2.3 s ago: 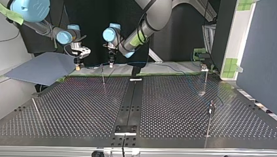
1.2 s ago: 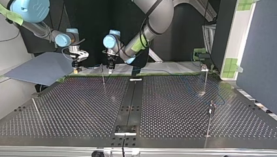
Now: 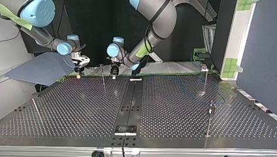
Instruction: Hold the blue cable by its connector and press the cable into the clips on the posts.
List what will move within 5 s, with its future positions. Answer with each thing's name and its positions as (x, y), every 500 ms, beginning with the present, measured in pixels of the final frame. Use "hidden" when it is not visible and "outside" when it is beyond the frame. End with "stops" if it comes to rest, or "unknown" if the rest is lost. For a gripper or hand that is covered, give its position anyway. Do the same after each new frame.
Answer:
blue cable: (168, 76) (167, 80) (166, 80) (166, 79) (166, 78) (166, 76) (166, 70) (166, 66) (166, 72) (166, 66) (166, 66)
robot's left gripper: (114, 79) (116, 80) (116, 81) (117, 82) (120, 78) (117, 74) (110, 68) (107, 55) (106, 53) (105, 58) (104, 62)

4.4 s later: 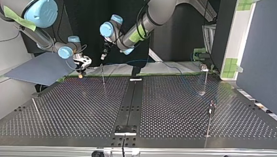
robot's left gripper: (104, 57) (104, 61) (105, 61) (104, 62) (105, 62) (105, 62) (105, 63) (108, 61) (111, 59) (114, 55) (119, 48)
robot's right gripper: (83, 75) (84, 75) (84, 75) (84, 75) (84, 75) (84, 75) (84, 75) (84, 71) (86, 65) (88, 59) (91, 53)

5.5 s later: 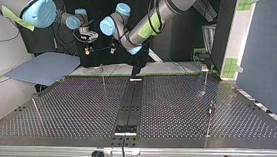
robot's left gripper: (113, 50) (113, 53) (113, 55) (114, 57) (114, 55) (119, 55) (126, 49) (125, 48) (123, 49) (124, 48) (125, 47)
robot's right gripper: (90, 52) (89, 54) (90, 55) (91, 55) (92, 55) stops

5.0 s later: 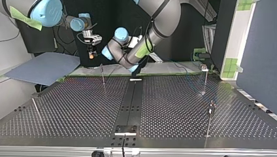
robot's left gripper: (125, 47) (127, 48) (130, 49) (131, 48) (135, 44) (136, 44) (134, 44) (133, 46) (131, 49) (129, 51) (127, 50)
robot's right gripper: (94, 56) (95, 56) (96, 56) (96, 56) (96, 56) (97, 56) (98, 56) (96, 56) (95, 57) (92, 59) (88, 61)

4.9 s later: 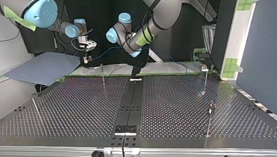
blue cable: (167, 59) (166, 62) (164, 65) (163, 67) (163, 70) (163, 71) stops
robot's left gripper: (127, 51) (123, 50) (116, 57) (113, 61) (110, 69) (114, 68) (115, 66) (115, 69) (115, 69) (116, 68) (115, 71)
robot's right gripper: (89, 60) (86, 63) (83, 64) (79, 64) (78, 66) (78, 66) (75, 67) (75, 68) (75, 68) (73, 69) (73, 69)

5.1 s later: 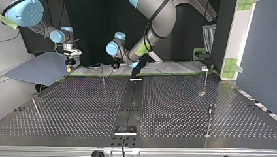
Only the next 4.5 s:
robot's left gripper: (115, 71) (117, 71) (119, 71) (119, 74) (120, 78) (118, 79) (117, 77) (114, 71) (108, 69) (107, 63)
robot's right gripper: (72, 70) (74, 70) (74, 71) (73, 73) (72, 75) (72, 77) (74, 77) (76, 77) stops

